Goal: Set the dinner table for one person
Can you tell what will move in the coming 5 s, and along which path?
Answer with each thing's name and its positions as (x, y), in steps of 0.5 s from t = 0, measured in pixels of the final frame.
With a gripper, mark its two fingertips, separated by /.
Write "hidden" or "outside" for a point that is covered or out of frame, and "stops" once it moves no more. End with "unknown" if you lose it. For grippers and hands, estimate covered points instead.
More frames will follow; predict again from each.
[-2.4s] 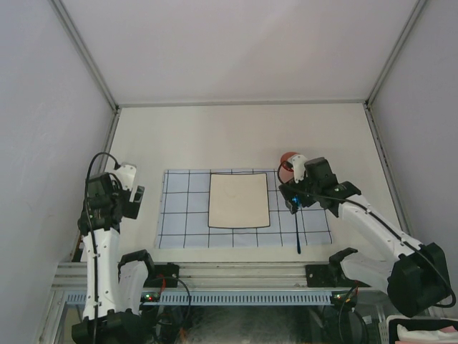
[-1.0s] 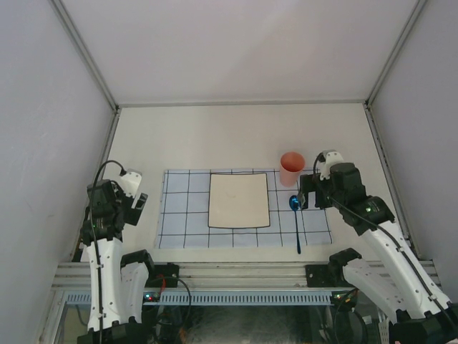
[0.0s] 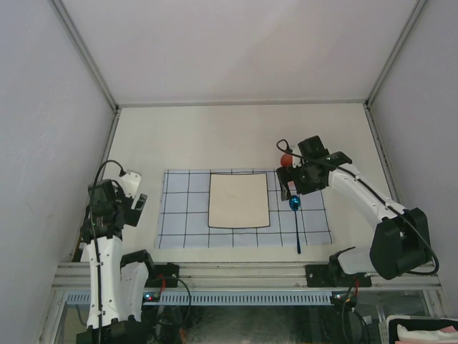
robot's right gripper: (283, 198)/(306, 192) (283, 209)/(304, 205) (285, 204)/(307, 202) (287, 202)/(311, 202) (286, 209)/(310, 208) (283, 207)/(303, 206) (282, 202)/(298, 201) (288, 207)/(299, 207) (285, 209)/(304, 209) (287, 202)/(304, 203) (281, 198)/(293, 198)

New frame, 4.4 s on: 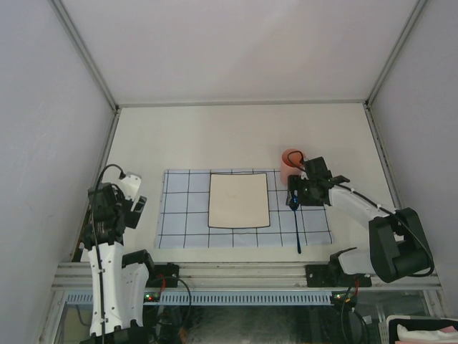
pink plastic cup: (291, 166) (287, 165) (286, 166) (288, 167) (290, 169) (290, 169) (290, 169) (290, 169) (293, 164) (303, 146) (302, 143)
robot's left gripper: (104, 206)/(131, 214) (102, 205)/(129, 213) (102, 205)/(128, 213) (102, 205)/(128, 213) (105, 201)/(131, 211) (105, 196)/(131, 206) (104, 197)/(130, 207) (103, 199)/(130, 209) stops
robot's right gripper: (287, 204)/(305, 204) (282, 198)/(294, 198) (282, 200)/(291, 200) (285, 206)/(295, 206) (288, 199)/(300, 197) (289, 189)/(301, 180) (288, 181)/(297, 167) (290, 180)/(293, 175) (292, 171)/(292, 170) (300, 153)/(300, 152) (298, 150)/(303, 143)

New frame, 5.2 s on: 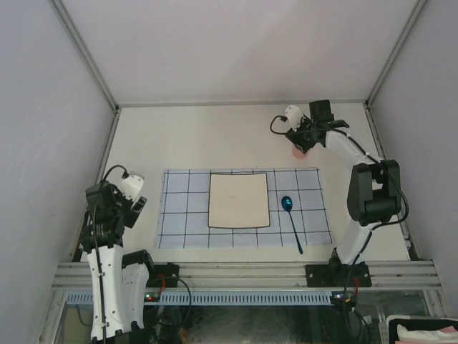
robot's left gripper: (102, 201)/(128, 212) (106, 201)/(131, 210) (97, 207)/(124, 209) (106, 216)/(130, 215) (106, 207)/(124, 205) (108, 206)/(108, 205) (108, 203)/(108, 203) (112, 212)/(112, 212) (111, 215)/(118, 214) (113, 209)/(115, 209) (118, 208)/(118, 208)
robot's right gripper: (298, 147)/(305, 137) (312, 121)/(330, 109) (343, 133)/(366, 125) (363, 141)/(389, 136) (364, 151)/(390, 147) (363, 153)/(388, 149) (361, 156)/(386, 153) (357, 160)/(382, 157) stops

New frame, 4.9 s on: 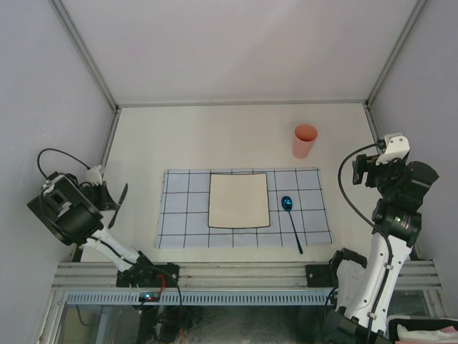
silver table knife: (118, 206) (122, 208) (123, 209) (123, 209) (117, 206) (116, 203) (116, 203) (112, 201) (110, 200) (110, 200) hidden
robot's left gripper: (118, 208)/(118, 208) (120, 212)/(120, 212) (120, 215)/(128, 213) (118, 215)/(126, 214) (111, 206)/(121, 207) (110, 203)/(119, 203) (112, 202)/(119, 203) (114, 200)/(115, 200) (112, 197)/(112, 197) (112, 197)/(112, 197) (110, 202)/(116, 204)
robot's right gripper: (355, 161)/(380, 158) (354, 164)/(379, 160) (352, 165)/(378, 160) (349, 166)/(375, 161) stops

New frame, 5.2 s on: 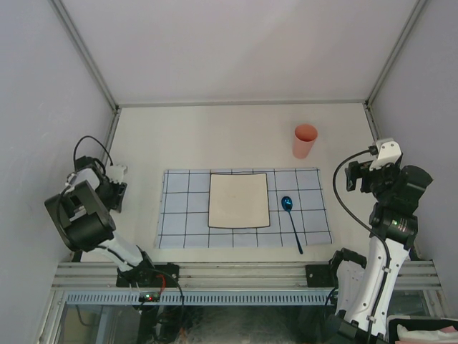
robot's left gripper: (109, 208)/(120, 211) (103, 205)/(117, 208) (108, 218)/(117, 219) (108, 222)/(116, 222) (100, 219)/(110, 220) (92, 224)/(102, 225) (96, 226)/(105, 226) (101, 228)/(108, 228) (106, 229)/(111, 230) (110, 232)/(111, 232) (114, 233)/(115, 233)

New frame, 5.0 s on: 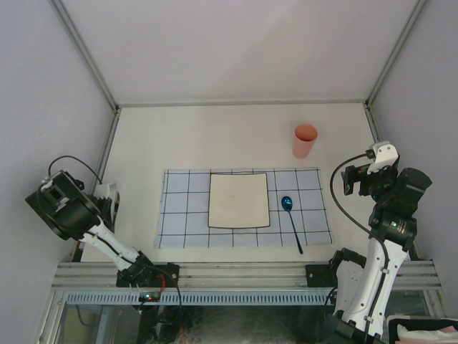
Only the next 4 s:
silver table knife: (114, 214) (114, 214) (113, 214) hidden hidden hidden hidden hidden (103, 211)
robot's left gripper: (114, 233)/(116, 233) (110, 228)/(119, 229) (105, 222)/(114, 224) (105, 208)/(110, 210) (102, 200)/(106, 201) (100, 196)/(105, 197) (107, 201)/(113, 202) (98, 204)/(110, 204) (95, 208)/(109, 206)

